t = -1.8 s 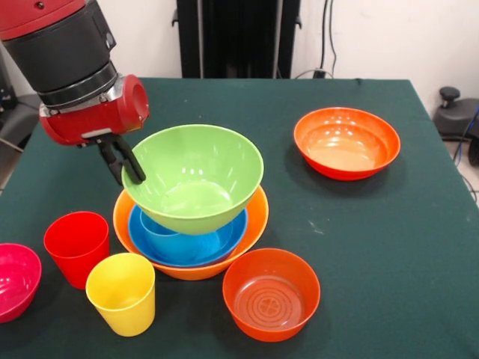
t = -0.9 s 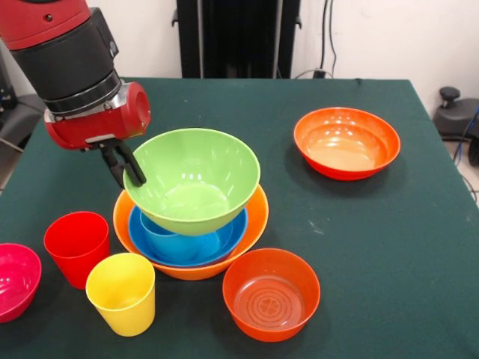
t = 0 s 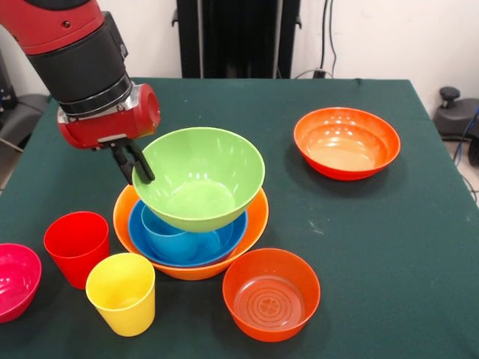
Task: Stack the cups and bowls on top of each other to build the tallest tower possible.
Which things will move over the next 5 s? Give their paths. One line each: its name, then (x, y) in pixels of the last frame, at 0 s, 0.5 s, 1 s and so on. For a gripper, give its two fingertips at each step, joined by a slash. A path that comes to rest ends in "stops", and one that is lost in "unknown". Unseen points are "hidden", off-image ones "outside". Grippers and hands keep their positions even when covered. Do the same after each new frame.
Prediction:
green bowl: (198, 179) (198, 178) (197, 177) (196, 174) (192, 170) (184, 168) (182, 167) (182, 167) (182, 168) (181, 169) (184, 162)
gripper: (146, 185)/(146, 185) (145, 184)/(145, 184) (145, 183)/(145, 183) (144, 180)/(144, 180) (142, 174)/(142, 174) (133, 172)/(133, 172) (130, 172)/(130, 172) (130, 172)/(130, 172) (131, 173)/(131, 173) (131, 173)/(131, 173) (144, 171)/(117, 176)

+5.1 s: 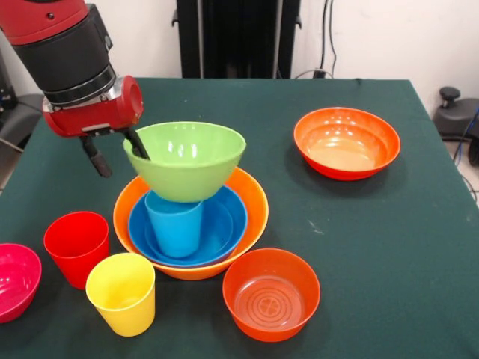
green bowl: (185, 160) (169, 157) (166, 160) (168, 182) (175, 176) (171, 180) (169, 181) (163, 188) (164, 195) stops
blue cup: (175, 220) (187, 214) (184, 216) (182, 227) stops
gripper: (144, 171)/(117, 176) (144, 171)/(115, 176) (144, 171)/(115, 177) (133, 173)/(126, 174) (126, 177)/(126, 177) (119, 182)/(119, 182) (116, 183)/(116, 183) (110, 187)/(110, 187) (107, 192)/(107, 192) (112, 197)/(112, 197) (110, 196)/(110, 196)

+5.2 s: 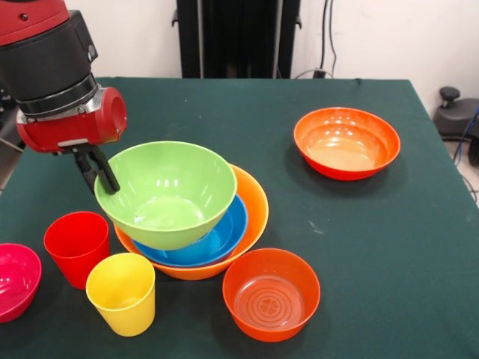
green bowl: (165, 194) (173, 194) (183, 194) (194, 194) (198, 192) (206, 189) (213, 184) (215, 179) (205, 176) stops
gripper: (110, 195)/(110, 195) (116, 194)/(116, 194) (127, 195)/(127, 195) (138, 196)/(138, 196) (141, 196)/(141, 196) (151, 192)/(151, 192) (162, 188)/(162, 188) (160, 184)/(160, 184) (149, 179)/(149, 179) stops

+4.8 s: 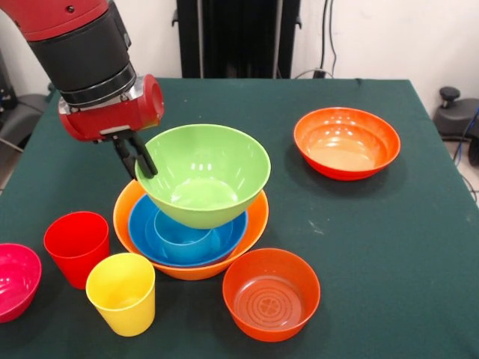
green bowl: (203, 176) (200, 175) (192, 175) (193, 177) (205, 177) (210, 177) (206, 173) (189, 170) (178, 169) stops
gripper: (148, 179)/(148, 179) (147, 179)/(147, 179) (139, 178)/(139, 178) (139, 177)/(139, 177) (155, 175)/(124, 180) (156, 174)/(125, 180) (155, 173)/(124, 179) (118, 146)/(88, 152) (63, 115)/(34, 121) (60, 107)/(31, 113) (55, 129)/(26, 134)

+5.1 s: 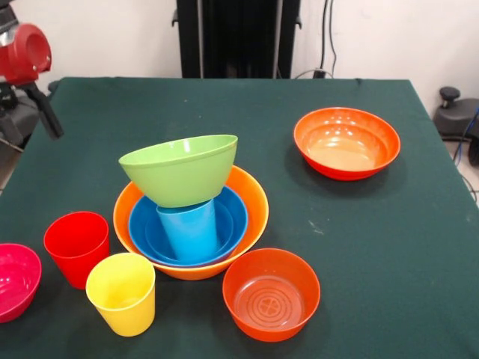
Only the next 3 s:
gripper: (55, 138)/(25, 143) (58, 159)/(29, 163) (55, 165)/(25, 168) (42, 195)/(10, 196) (64, 221)/(33, 222) (81, 225)/(52, 227) (84, 226)/(55, 228)

